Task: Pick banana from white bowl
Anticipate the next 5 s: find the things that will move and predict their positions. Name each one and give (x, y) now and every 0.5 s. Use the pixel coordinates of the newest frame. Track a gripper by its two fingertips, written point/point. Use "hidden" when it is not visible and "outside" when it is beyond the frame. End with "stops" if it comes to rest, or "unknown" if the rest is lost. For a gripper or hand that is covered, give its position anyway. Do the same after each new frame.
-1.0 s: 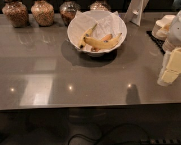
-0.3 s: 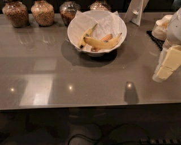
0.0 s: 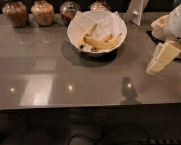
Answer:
robot gripper: (150, 72)/(152, 25) (137, 59)/(140, 15) (126, 48)/(131, 8) (115, 44)/(119, 5) (112, 42)/(115, 5) (108, 38)/(110, 9) (107, 36)/(107, 18) (106, 38)/(106, 26) (105, 43)/(105, 29) (105, 45)/(105, 32) (104, 46)/(104, 34)

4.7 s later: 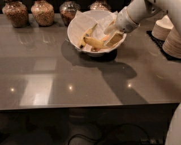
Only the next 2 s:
large yellow banana: (103, 43) (102, 43) (101, 42) (100, 41) (100, 37)
robot gripper: (105, 46)/(105, 32) (104, 47)/(104, 35) (102, 48)/(102, 38) (101, 48)/(100, 39) (102, 44)/(100, 35)

